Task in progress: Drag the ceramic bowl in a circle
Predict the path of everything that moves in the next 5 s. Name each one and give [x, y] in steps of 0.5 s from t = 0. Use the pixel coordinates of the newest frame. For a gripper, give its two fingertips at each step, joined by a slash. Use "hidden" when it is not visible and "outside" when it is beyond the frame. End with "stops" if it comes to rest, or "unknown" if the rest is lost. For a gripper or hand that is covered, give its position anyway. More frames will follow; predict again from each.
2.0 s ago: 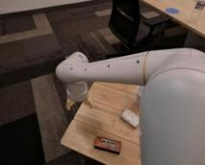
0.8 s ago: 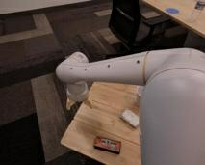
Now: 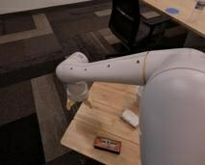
robot gripper with yellow fingers: [69, 109]/[92, 108] [69, 109]/[92, 108] [71, 109]/[94, 107] [81, 104]/[104, 104] [91, 99]/[114, 101] [100, 95]/[124, 98] [108, 95]/[132, 99] [127, 94]/[153, 102] [159, 98]/[185, 104] [164, 98]/[190, 105] [165, 100]/[189, 106]

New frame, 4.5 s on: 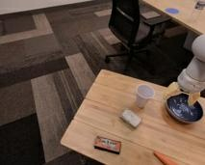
robot gripper with yellow fingers: [164, 98]/[190, 105] [165, 100]/[189, 106] [166, 101]/[189, 107] [160, 93]/[180, 96] [162, 88]/[181, 89] [181, 91]/[200, 94] [200, 95]/[203, 99] [203, 96]/[203, 100] [203, 96]/[203, 100] outside outside

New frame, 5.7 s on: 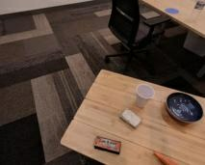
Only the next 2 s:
robot gripper with yellow fingers: outside outside [179, 98]/[182, 115] [170, 82]/[176, 97] [172, 72]/[178, 87]

